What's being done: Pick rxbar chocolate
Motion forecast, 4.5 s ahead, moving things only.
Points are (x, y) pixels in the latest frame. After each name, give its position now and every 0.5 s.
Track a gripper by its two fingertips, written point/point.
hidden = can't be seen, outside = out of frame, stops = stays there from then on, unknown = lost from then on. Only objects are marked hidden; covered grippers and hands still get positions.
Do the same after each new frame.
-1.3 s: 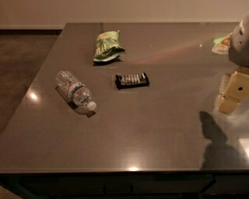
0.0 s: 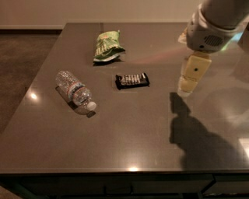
black chocolate RXBAR: (132, 81) (132, 81) (132, 81) (132, 81) (132, 81) (132, 82) (133, 82) (134, 77) (134, 69) (134, 63)
robot gripper: (183, 95)/(184, 73) (166, 92)/(166, 72) (154, 91)/(154, 72) (146, 93)/(145, 73) (139, 95)/(137, 76) (135, 93)/(135, 79) (132, 90)/(133, 82) (133, 83)/(134, 77) (133, 72)/(133, 66) (132, 63)/(132, 58)

